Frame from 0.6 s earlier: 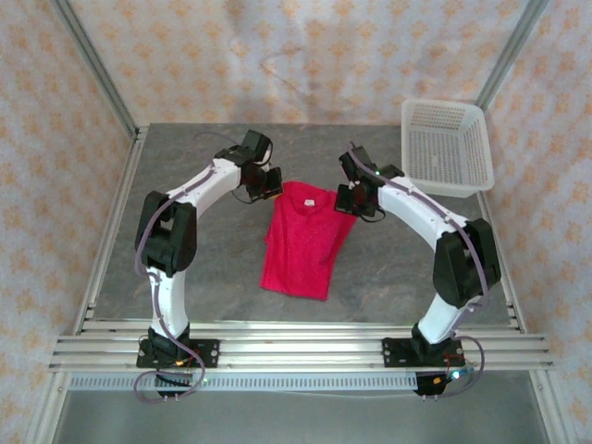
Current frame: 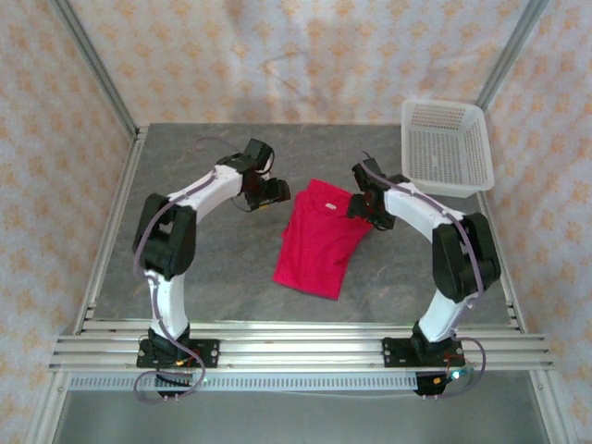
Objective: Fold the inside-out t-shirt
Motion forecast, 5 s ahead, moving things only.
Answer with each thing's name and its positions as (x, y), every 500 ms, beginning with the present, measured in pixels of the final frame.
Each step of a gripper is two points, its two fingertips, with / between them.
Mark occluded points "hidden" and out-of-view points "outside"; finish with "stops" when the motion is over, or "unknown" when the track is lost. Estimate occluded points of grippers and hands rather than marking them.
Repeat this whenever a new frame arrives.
red t-shirt: (320, 239) (318, 236) (317, 233) (317, 232) (317, 232) (318, 232) (320, 231) (318, 194) (312, 136) (307, 176) (310, 204)
robot's left gripper: (268, 204)/(286, 199) (277, 241)/(293, 236) (286, 249)/(299, 245) (274, 199)/(288, 194) (286, 196)/(299, 193) (292, 195)/(300, 192) (301, 191)/(302, 191) (299, 177)/(300, 177) (293, 118)/(293, 118) (287, 166)/(288, 165) (287, 205)/(287, 204)
robot's right gripper: (357, 214)/(382, 221) (348, 224)/(369, 233) (338, 213)/(346, 215) (355, 199)/(371, 205) (352, 203)/(366, 207) (352, 205)/(363, 208) (348, 197)/(349, 197) (346, 183)/(346, 183) (342, 117)/(342, 117) (340, 167)/(340, 167) (343, 199)/(343, 199)

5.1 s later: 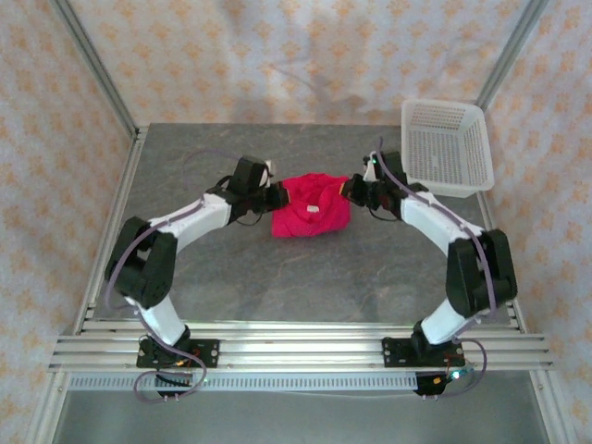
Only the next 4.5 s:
red t-shirt: (311, 205) (308, 202) (304, 199) (305, 199) (298, 199) (298, 202) (260, 189) (223, 176) (216, 174) (216, 174)
robot's left gripper: (286, 198)/(287, 198) (276, 193)/(277, 193) (259, 183)/(272, 180) (274, 205)/(283, 203) (258, 187)/(270, 186) (296, 206)/(305, 203) (219, 179)/(230, 174) (204, 178)/(219, 169) (186, 167)/(220, 161) (176, 197)/(210, 195)
robot's right gripper: (343, 192)/(344, 192) (338, 187)/(338, 188) (337, 172)/(350, 178) (335, 192)/(344, 196) (345, 180)/(358, 186) (358, 182)/(371, 190) (356, 187)/(368, 195) (356, 189)/(371, 198) (392, 188)/(425, 196) (410, 200)/(441, 210)

